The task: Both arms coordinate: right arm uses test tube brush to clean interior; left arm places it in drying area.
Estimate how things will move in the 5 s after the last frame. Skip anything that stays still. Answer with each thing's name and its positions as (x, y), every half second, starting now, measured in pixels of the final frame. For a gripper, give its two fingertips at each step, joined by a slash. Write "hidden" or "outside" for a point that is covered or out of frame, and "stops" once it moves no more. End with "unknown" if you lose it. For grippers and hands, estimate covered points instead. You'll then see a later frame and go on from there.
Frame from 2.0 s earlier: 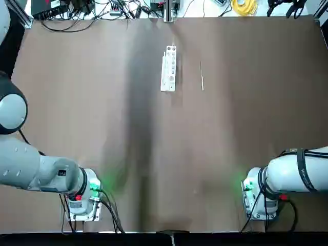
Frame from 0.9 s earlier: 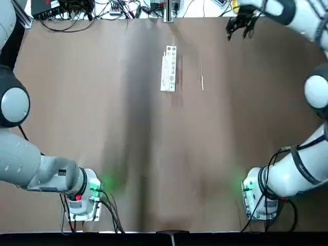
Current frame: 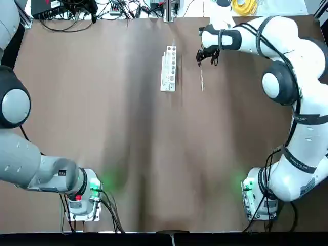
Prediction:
thin test tube brush: (202, 76) (202, 76) (202, 76) (202, 76) (203, 76) (204, 76) (206, 72) (203, 66) (193, 57) (184, 37) (176, 24)
left gripper: (76, 22)/(94, 23) (77, 23)/(95, 23) (79, 23)/(97, 24) (80, 24)/(98, 26) (80, 24)/(98, 26) (80, 24)/(98, 26) (80, 24)/(98, 26) (80, 24)/(98, 26) (81, 24)/(98, 26) (85, 26)/(102, 29) (87, 27)/(103, 30)
right gripper: (199, 66)/(212, 64) (197, 73)/(208, 71) (195, 70)/(204, 68) (197, 69)/(201, 69) (199, 69)/(201, 69) (200, 69)/(201, 69) (200, 66)/(201, 65) (195, 61)/(197, 61) (186, 50)/(187, 48) (180, 29)/(181, 27) (175, 14)/(175, 11)

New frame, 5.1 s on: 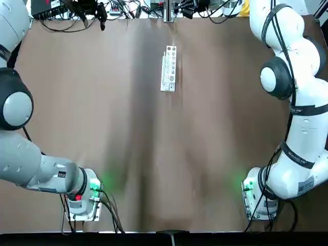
thin test tube brush: (175, 23) (173, 24) (173, 27) (173, 29) (173, 30) (173, 31) (173, 34) (173, 37) stops
right gripper: (174, 12)/(174, 9) (172, 13)/(172, 10) (172, 15)/(172, 13) (172, 17)/(172, 15) (172, 18)/(172, 15) (172, 19)/(172, 16) (172, 22)/(172, 20) (171, 25)/(171, 23) stops

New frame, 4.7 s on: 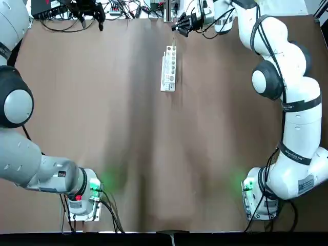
thin test tube brush: (173, 41) (173, 37) (173, 34) (174, 30) (175, 25) (178, 23) (195, 31) (204, 39) (207, 48) (210, 55) (207, 60)
left gripper: (85, 28)/(101, 31) (89, 28)/(104, 30) (93, 27)/(107, 29) (115, 26)/(124, 25) (139, 28)/(141, 23) (150, 32)/(149, 22) (155, 38)/(154, 25) (164, 41)/(163, 28) (171, 49)/(169, 36) (175, 54)/(174, 42) (177, 53)/(176, 44)
right gripper: (172, 29)/(172, 27) (172, 25)/(172, 23) (172, 22)/(172, 19) (173, 18)/(173, 15) (174, 12)/(174, 10) (177, 10)/(177, 7) (192, 19)/(191, 17) (200, 28)/(199, 26) (203, 38)/(201, 36) (206, 45)/(204, 43) (205, 52)/(203, 50)

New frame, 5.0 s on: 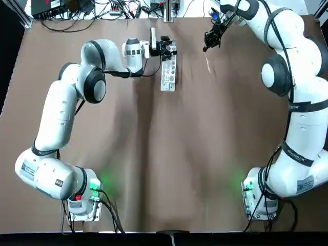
thin test tube brush: (207, 60) (206, 65) (205, 70) (205, 72) stops
clear glass test tube: (173, 49) (173, 50) (174, 50) (174, 50) (174, 49) (174, 40) (173, 33) (172, 28) (170, 27) (169, 27) (166, 27)
left gripper: (177, 53)/(176, 44) (177, 51)/(176, 45) (177, 50)/(176, 47) (177, 49)/(176, 46) (177, 47)/(176, 44) (177, 36)/(177, 33) (176, 26)/(176, 23) (175, 20)/(174, 18) (172, 23)/(172, 20) (172, 27)/(171, 23) (168, 31)/(169, 28)
right gripper: (205, 52)/(203, 50) (206, 57)/(204, 56) (206, 62)/(204, 61) (206, 65)/(204, 64) (210, 63)/(203, 60) (226, 46)/(215, 43) (248, 27)/(234, 26) (262, 15)/(247, 15) outside (286, 15)/(268, 15) (288, 16)/(268, 16)

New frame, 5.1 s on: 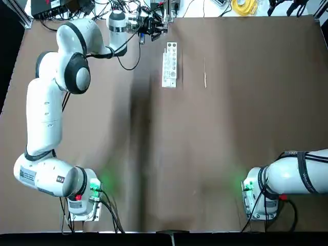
clear glass test tube: (165, 27) (162, 28) (160, 29) (160, 29) (161, 31) (164, 33) (164, 35) (165, 36) (165, 37) (165, 39) (165, 41)
left gripper: (167, 32)/(168, 29) (166, 35)/(166, 32) (163, 36)/(163, 33) (163, 35)/(163, 32) (164, 37)/(164, 34) (166, 40)/(166, 37) (166, 42)/(166, 38) (167, 42)/(167, 39) (167, 43)/(167, 40) (167, 45)/(167, 42) (167, 46)/(167, 43)
right gripper: (288, 16)/(269, 16) (289, 20)/(269, 19) (289, 22)/(269, 22) stops

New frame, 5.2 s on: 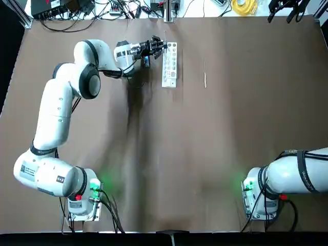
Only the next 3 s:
left gripper: (167, 47)/(167, 44) (167, 48)/(166, 41) (166, 50)/(164, 34) (157, 40)/(156, 24) (128, 39)/(133, 20) outside outside

